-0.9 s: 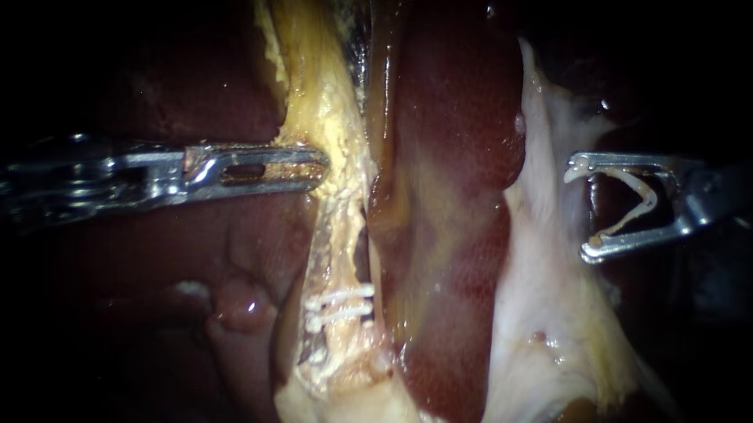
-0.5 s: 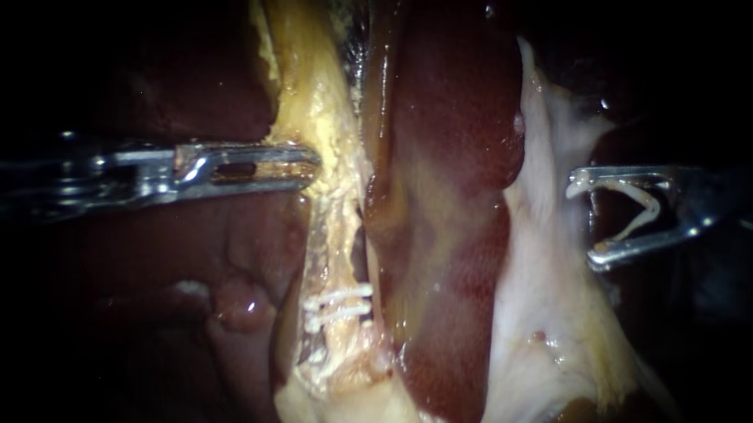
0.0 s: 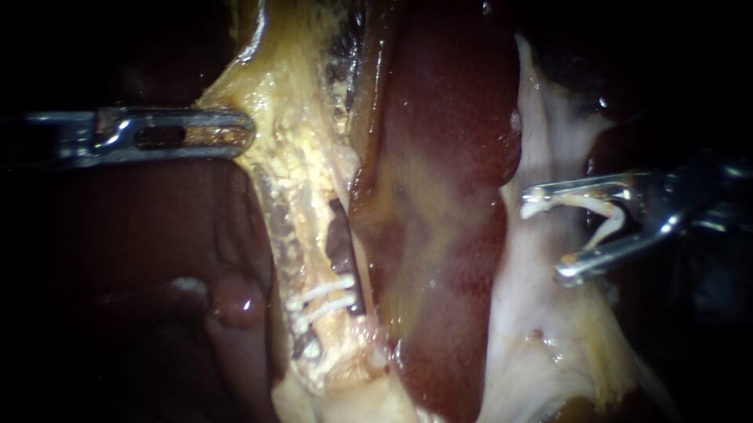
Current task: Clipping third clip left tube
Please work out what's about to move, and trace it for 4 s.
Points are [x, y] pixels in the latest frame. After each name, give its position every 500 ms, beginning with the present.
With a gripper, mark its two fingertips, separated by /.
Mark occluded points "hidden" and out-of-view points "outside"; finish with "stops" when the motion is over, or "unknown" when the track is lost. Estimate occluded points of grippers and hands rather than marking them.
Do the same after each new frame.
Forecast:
white surgical clip: [581, 224] [501, 234] [421, 244] [370, 252] [363, 255] [355, 258] [325, 270] [297, 273] [272, 266]
left gripper: [253, 126]/[251, 141] [251, 130]/[249, 145] [249, 134]/[247, 149] [247, 135]/[245, 151] [244, 133]/[242, 148] [241, 130]/[239, 146] [240, 126]/[237, 141] stops
right gripper: [522, 197]/[558, 276] [448, 212]/[474, 280] [374, 226]/[389, 283] [327, 236]/[336, 287] [323, 238]/[329, 291] [318, 241]/[322, 295] [282, 256]/[297, 303] [251, 262]/[270, 302] [227, 253]/[241, 288]

